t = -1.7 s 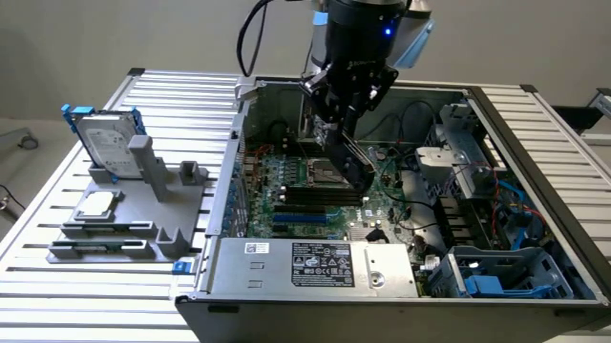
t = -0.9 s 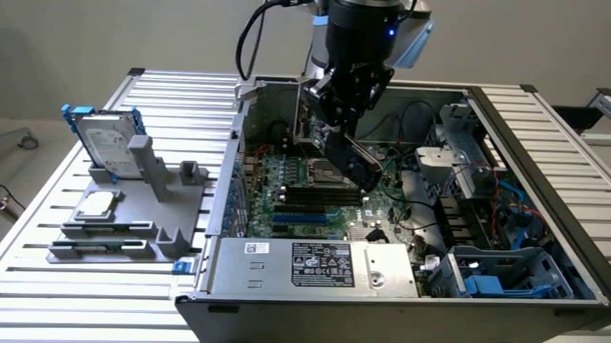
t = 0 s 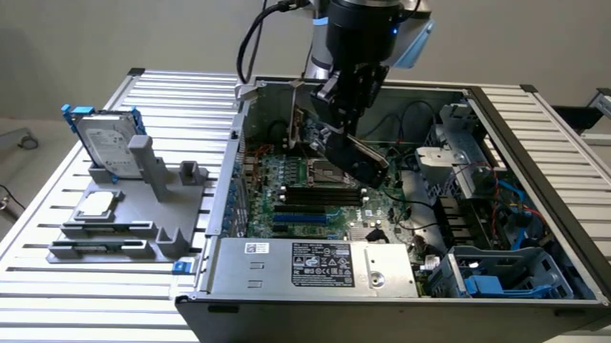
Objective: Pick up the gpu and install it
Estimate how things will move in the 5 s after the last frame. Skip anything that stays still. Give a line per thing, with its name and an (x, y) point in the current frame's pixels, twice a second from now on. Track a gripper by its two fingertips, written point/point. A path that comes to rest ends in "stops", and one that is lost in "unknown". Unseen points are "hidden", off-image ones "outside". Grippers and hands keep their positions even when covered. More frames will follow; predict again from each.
black graphics card: (340, 150) (340, 150) (341, 151) (341, 151) (341, 152) (341, 153) (341, 155) (340, 159) (339, 164) (337, 169) (334, 172)
gripper: (344, 137)/(337, 142) (344, 138)/(339, 143) (345, 139)/(340, 144) (345, 139)/(341, 145) (345, 140)/(342, 146) (345, 141)/(343, 148) (345, 143)/(344, 150) (344, 148)/(343, 155) (343, 153)/(343, 160) (341, 158)/(342, 165) (338, 163)/(339, 170)

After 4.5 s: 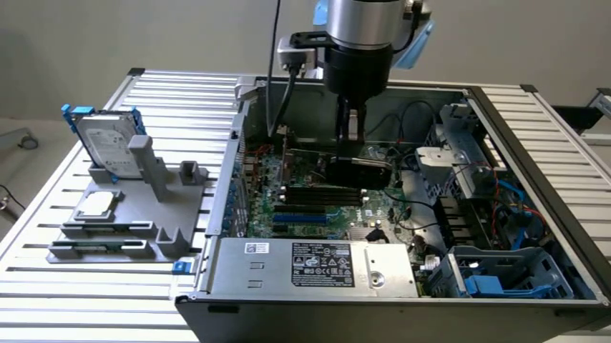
black graphics card: (337, 169) (334, 172) (328, 174) (323, 176) (319, 178) (315, 181) (310, 183) (308, 185) stops
gripper: (341, 158)/(342, 165) (338, 163)/(339, 170) (331, 163)/(332, 170) (328, 164)/(328, 172) (324, 167)/(325, 174) (318, 170)/(319, 177) (314, 172)/(314, 180) stops

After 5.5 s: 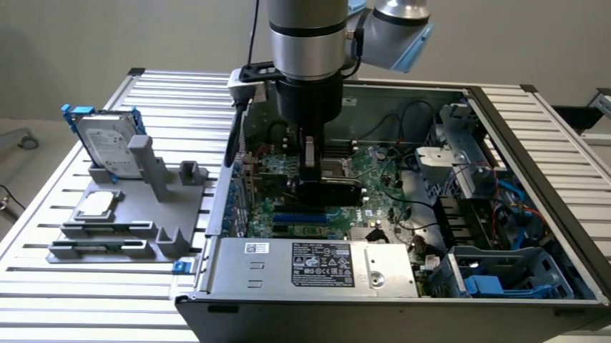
gripper: (311, 179)/(311, 187) (309, 180)/(309, 188) (308, 181)/(308, 189) (307, 183)/(307, 190) (307, 185)/(306, 193) (306, 186)/(305, 194) stops

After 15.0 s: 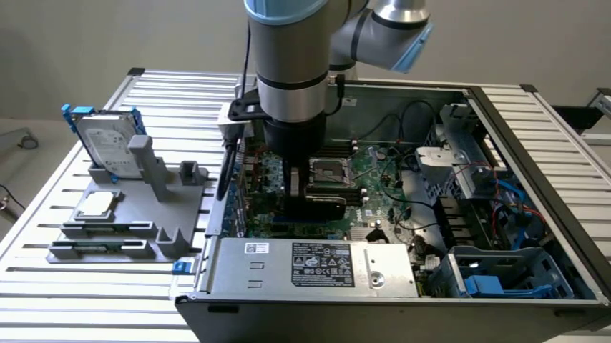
gripper: (298, 195)/(298, 204) (298, 187)/(298, 206) (298, 179)/(298, 198) (298, 172)/(298, 191) (298, 178)/(298, 186) (298, 182)/(298, 182) stops

